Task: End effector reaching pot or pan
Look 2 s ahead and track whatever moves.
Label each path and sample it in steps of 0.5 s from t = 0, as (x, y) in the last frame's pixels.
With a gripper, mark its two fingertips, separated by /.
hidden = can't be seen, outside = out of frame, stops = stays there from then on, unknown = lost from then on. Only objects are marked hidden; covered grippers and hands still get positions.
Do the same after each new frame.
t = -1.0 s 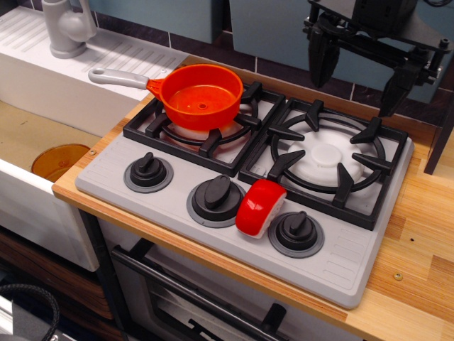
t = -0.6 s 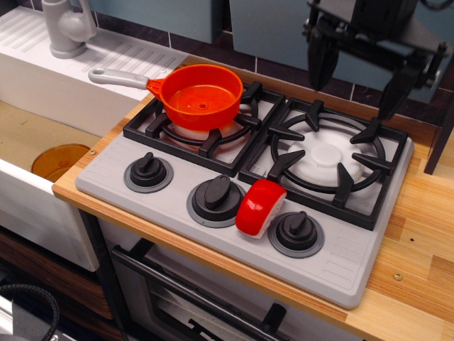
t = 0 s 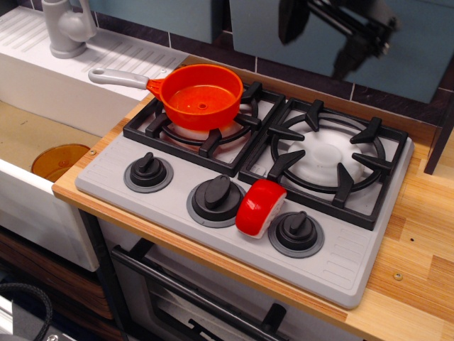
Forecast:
black robot gripper: (286, 43)/(338, 78) (258, 51)/(304, 84) (231, 58)/(270, 90) (223, 80)/(262, 111) (215, 102)/(255, 132)

